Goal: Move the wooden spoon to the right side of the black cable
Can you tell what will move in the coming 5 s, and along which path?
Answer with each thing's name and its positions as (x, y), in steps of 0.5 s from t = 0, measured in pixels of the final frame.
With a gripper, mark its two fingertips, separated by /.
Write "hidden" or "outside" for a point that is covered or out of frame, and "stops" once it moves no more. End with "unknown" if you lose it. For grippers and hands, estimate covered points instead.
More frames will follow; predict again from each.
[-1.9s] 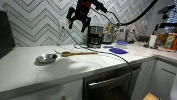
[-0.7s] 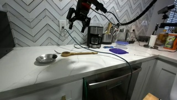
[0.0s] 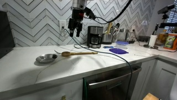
wooden spoon: (79, 54) (79, 54) (79, 54) (79, 54) (79, 54) (79, 54) (79, 54) (79, 54) (78, 53) (78, 52) (76, 50)
gripper: (77, 36)/(72, 36) (82, 39)/(81, 41) (83, 44)/(84, 46) (83, 44)/(83, 46) (81, 47)/(83, 49) (81, 49)/(83, 51) (79, 51)/(81, 54) (78, 53)/(79, 56) (78, 54)/(79, 54) (77, 53)/(78, 53) (75, 52)/(75, 52)

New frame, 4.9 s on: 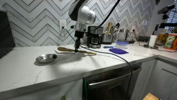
wooden spoon: (76, 51) (75, 48) (83, 39) (92, 29) (97, 32) (100, 40) (101, 44) (102, 46) (102, 47) (103, 48) (103, 50)
gripper: (76, 51)/(76, 52) (74, 50)/(74, 50) (80, 36)/(80, 37) (90, 30)/(90, 30) (97, 32)/(96, 32) (98, 41)/(97, 41) (100, 46)/(99, 47) (99, 47)/(99, 47) (100, 47)/(100, 47) (101, 48)/(101, 49) (102, 51)/(101, 51)

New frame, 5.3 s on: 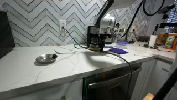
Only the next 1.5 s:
gripper: (102, 51)/(101, 51) (102, 46)/(99, 47) (106, 37)/(101, 37) (112, 29)/(105, 30)

